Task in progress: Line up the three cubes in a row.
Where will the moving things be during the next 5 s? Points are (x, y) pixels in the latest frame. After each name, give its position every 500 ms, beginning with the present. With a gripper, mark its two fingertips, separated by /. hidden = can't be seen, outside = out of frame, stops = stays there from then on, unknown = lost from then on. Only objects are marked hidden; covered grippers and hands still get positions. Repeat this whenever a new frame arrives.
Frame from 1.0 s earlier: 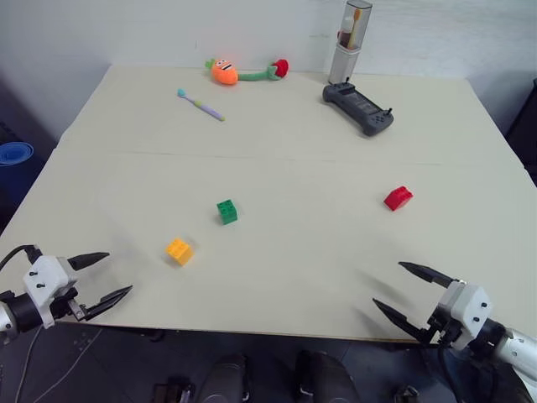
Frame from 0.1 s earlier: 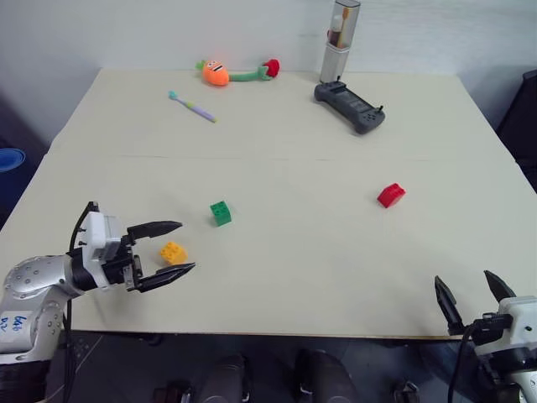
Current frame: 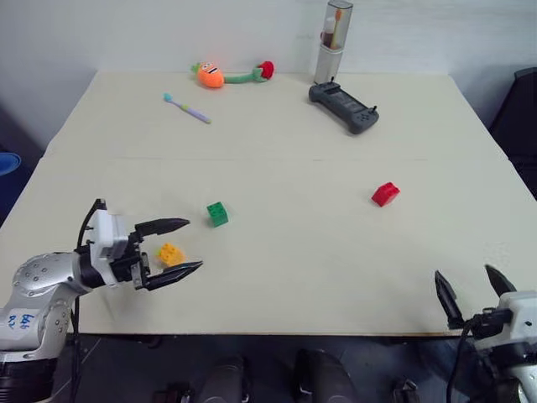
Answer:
red toy brick: (387, 194) (387, 194) (387, 194) (387, 194) (333, 231) (315, 258) (317, 258) (321, 259) stops
green toy brick: (217, 213) (217, 213) (217, 213) (217, 213) (217, 213) (217, 213) (219, 213) (224, 212) (224, 212) (227, 215) (246, 230)
left gripper: (190, 222)/(203, 262) (218, 223)/(230, 266) (220, 222)/(232, 264) (222, 217)/(234, 260) (219, 217)/(232, 259) (194, 217)/(211, 255) (148, 208)/(172, 240) (117, 208)/(143, 233) (214, 200)/(229, 228) (227, 204)/(237, 221) (248, 219)/(255, 238)
right gripper: (485, 264)/(436, 270) (453, 192)/(418, 207) (416, 176)/(390, 194) (394, 185)/(379, 196) (332, 217)/(329, 238) (317, 234)/(315, 263) (334, 220)/(328, 265) (361, 227)/(345, 271) (358, 226)/(341, 273) (366, 237)/(347, 283) (364, 242)/(346, 290)

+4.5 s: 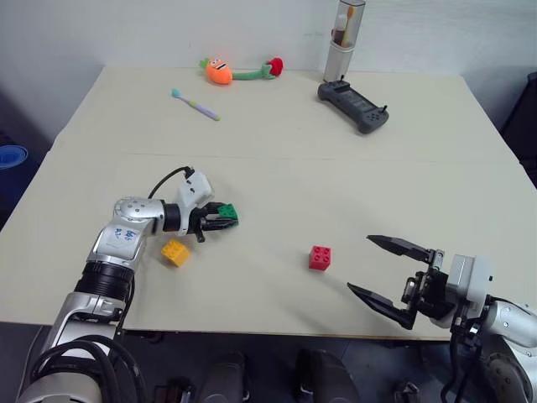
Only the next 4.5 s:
green toy brick: (227, 215) (246, 230) (265, 245) (275, 254) stops
yellow toy brick: (176, 253) hidden hidden hidden (170, 254) (170, 254) (170, 254) (173, 253) (219, 245) (220, 249)
left gripper: (227, 204)/(237, 221) (248, 219)/(255, 238) (268, 234)/(272, 255) (278, 236)/(280, 259) (266, 200)/(268, 229) (114, 245)/(136, 269) (117, 241)/(144, 264) (163, 244)/(181, 258) (214, 233)/(219, 255) (218, 237)/(218, 257)
right gripper: (366, 237)/(347, 283) (364, 242)/(346, 290) (363, 246)/(345, 296) (359, 247)/(342, 298) (351, 244)/(338, 295) (334, 235)/(325, 288) (329, 236)/(322, 290) (330, 235)/(321, 288) (336, 237)/(326, 289) (342, 241)/(331, 292)

